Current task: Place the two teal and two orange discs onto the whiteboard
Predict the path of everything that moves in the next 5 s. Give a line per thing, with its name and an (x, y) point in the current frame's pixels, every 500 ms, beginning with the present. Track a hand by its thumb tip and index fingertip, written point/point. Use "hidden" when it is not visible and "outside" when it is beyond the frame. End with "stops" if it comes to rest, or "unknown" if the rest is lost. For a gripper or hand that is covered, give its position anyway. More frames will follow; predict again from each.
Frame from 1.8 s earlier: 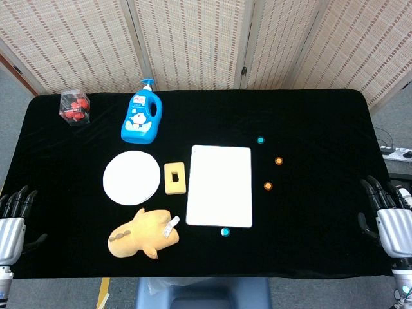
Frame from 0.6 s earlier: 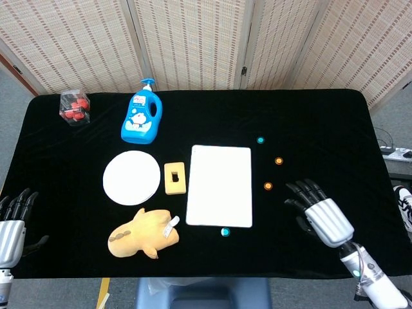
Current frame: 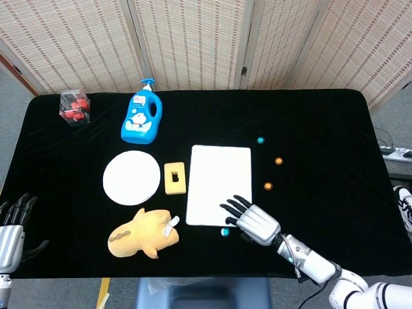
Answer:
teal disc: (225, 232) (225, 232) (225, 232) (225, 232) (225, 224) (219, 212) (214, 209) stops
right robot hand: (242, 235)/(227, 222) (234, 236)/(220, 225) (229, 236)/(217, 226) (229, 236)/(216, 226) (227, 229)/(217, 219) (222, 217)/(211, 206) (227, 201)/(215, 185) (250, 172)/(241, 152) (263, 154)/(257, 136) (261, 151)/(259, 135) (262, 150)/(259, 133)

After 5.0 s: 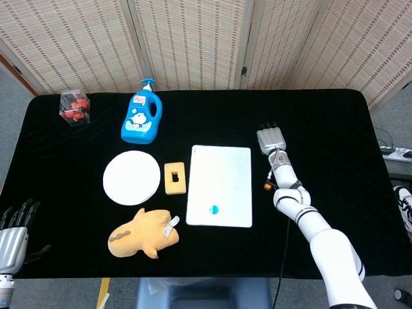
teal disc: hidden (262, 140) hidden hidden (267, 146) (267, 147) hidden (267, 149) stops
left robot hand: (50, 246)/(40, 202) (52, 246)/(42, 203) (53, 246)/(42, 203) (53, 247)/(43, 203) (54, 247)/(45, 204) (55, 247)/(45, 204) stops
right robot hand: (262, 150)/(259, 133) (264, 148)/(261, 135) (265, 148)/(262, 135) (268, 149)/(265, 134) (273, 150)/(270, 134) (273, 153)/(269, 138) (267, 156)/(262, 141) (270, 155)/(267, 141) (269, 155)/(266, 142) stops

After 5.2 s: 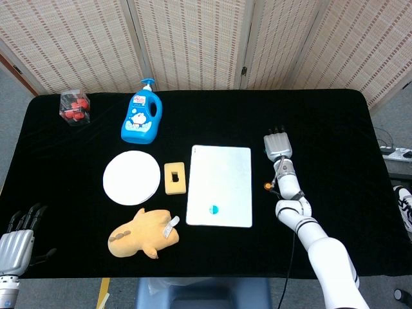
teal disc: (267, 149) (267, 151) (258, 149) (235, 175) (227, 201) (226, 209) stops
right robot hand: (268, 155)/(265, 144) (268, 156)/(265, 145) (260, 156)/(257, 143) (238, 181)/(231, 170) (231, 205)/(221, 195) (230, 213)/(218, 203) (231, 211)/(216, 196) (259, 189)/(248, 173) (272, 192)/(264, 176) (271, 192)/(265, 177) (267, 190)/(261, 177)

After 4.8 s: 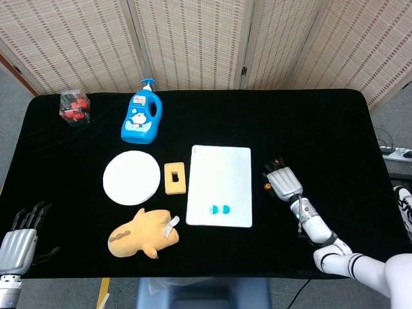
orange disc: (268, 186) (260, 183) (236, 181) (218, 182) (215, 184) stops
orange disc: (279, 161) (279, 161) (279, 161) (279, 161) (279, 161) hidden (279, 161) (279, 161) (279, 161) (277, 161) (260, 165)
right robot hand: (270, 191)/(265, 178) (263, 188)/(256, 176) (239, 186)/(231, 175) (221, 187)/(212, 177) (221, 185)/(208, 168) (259, 169)/(251, 151) (279, 167)/(275, 151) (281, 167)/(278, 153) (281, 166)/(277, 154) (278, 166)/(275, 155) (262, 171)/(257, 160)

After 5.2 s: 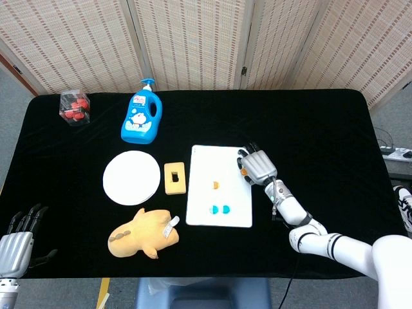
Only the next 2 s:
orange disc: (244, 171) (229, 182) (227, 184) stops
right robot hand: (246, 178)/(239, 166) (232, 187)/(224, 176) (230, 189)/(221, 178) (229, 191)/(219, 176) (254, 175)/(244, 151)

